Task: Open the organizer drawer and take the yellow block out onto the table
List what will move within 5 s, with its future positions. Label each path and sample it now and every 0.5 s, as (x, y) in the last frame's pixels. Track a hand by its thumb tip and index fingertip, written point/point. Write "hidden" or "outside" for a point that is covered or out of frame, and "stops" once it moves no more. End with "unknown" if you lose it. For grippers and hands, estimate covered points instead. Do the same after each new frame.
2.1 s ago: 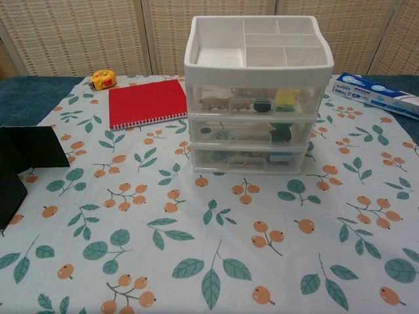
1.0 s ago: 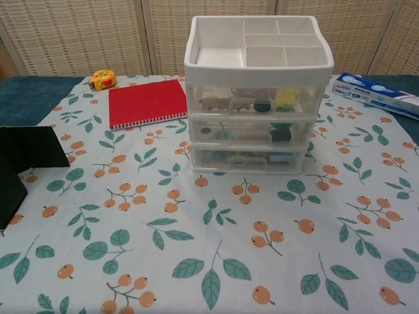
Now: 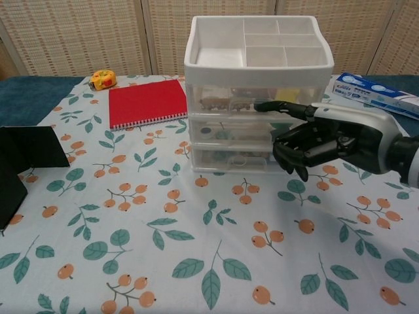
yellow wrapped block: (286, 97) (286, 97) (285, 98) (282, 100) (283, 106) (283, 106) (283, 106) (283, 106) (284, 108) (290, 118) (297, 133)
clear plastic drawer: (255, 93) (254, 93) (253, 93) (249, 94) (249, 101) (249, 101) (249, 101) (249, 101) (249, 103) (252, 113) (256, 130)
wooden stick: (225, 103) (225, 103) (223, 103) (220, 104) (219, 110) (219, 110) (219, 110) (219, 110) (219, 112) (222, 124) (225, 141)
small black ball: (262, 105) (262, 105) (261, 105) (258, 107) (257, 114) (257, 114) (257, 114) (257, 114) (258, 116) (262, 126) (269, 143)
silver bead chain: (224, 107) (224, 107) (222, 107) (219, 108) (218, 114) (218, 114) (218, 114) (218, 114) (218, 116) (220, 128) (223, 148)
five-fingered robot hand: (283, 150)/(255, 107) (258, 146)/(235, 111) (250, 144)/(229, 111) (248, 146)/(224, 117) (257, 159)/(225, 133) (277, 154)/(239, 118) (304, 122)/(268, 79) (305, 125)/(272, 86) (305, 130)/(273, 99) (316, 135)/(282, 117) (333, 153)/(293, 135)

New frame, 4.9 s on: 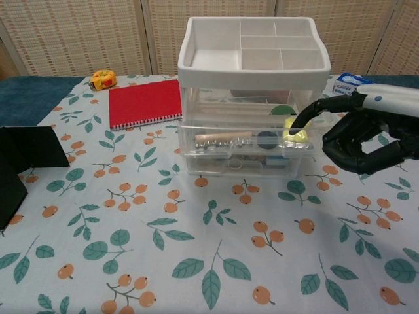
yellow wrapped block: (295, 131) (302, 142) (304, 146) (303, 149) (303, 150) (303, 150) (303, 150) (303, 150) (300, 150) (289, 150) (284, 151)
clear plastic drawer: (255, 127) (261, 143) (264, 148) (267, 152) stops
wooden stick: (224, 137) (228, 155) (229, 162) (230, 168) (230, 169) (230, 169) (230, 169) (230, 169) (230, 169) (229, 168) (227, 166)
small black ball: (267, 140) (275, 156) (278, 161) (278, 165) (278, 166) (278, 166) (278, 166) (278, 166) (277, 166) (270, 168) (264, 165)
silver bead chain: (223, 144) (225, 163) (227, 171) (228, 177) (228, 178) (228, 178) (228, 178) (228, 178) (227, 178) (224, 179) (223, 180)
green ball: (283, 116) (279, 113) (273, 117) (263, 114) (270, 116) (278, 120) (278, 120) (278, 120) (278, 120) hidden hidden
five-fingered robot hand: (329, 150)/(291, 132) (348, 166)/(304, 148) (370, 164)/(316, 132) (383, 102)/(320, 50) (336, 86)/(278, 37) (323, 128)/(272, 101) (323, 141)/(273, 120) (320, 147)/(271, 129) (314, 151)/(265, 136) (302, 153)/(261, 141) (295, 152)/(266, 144)

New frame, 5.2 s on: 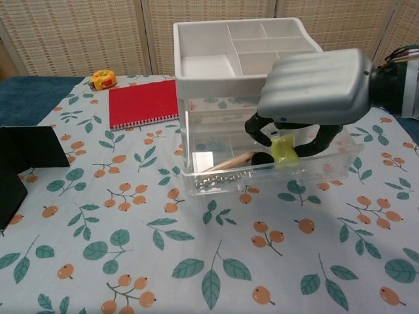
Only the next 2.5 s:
yellow wrapped block: (284, 151) (294, 106) (372, 82) (395, 125) (362, 185) (349, 208)
small black ball: (263, 162) (265, 163) (270, 167) stops
five-fingered robot hand: (294, 152)/(270, 145) (307, 108)/(282, 96) (378, 88)/(365, 69) (402, 129)/(390, 101) (378, 179)/(357, 142) outside

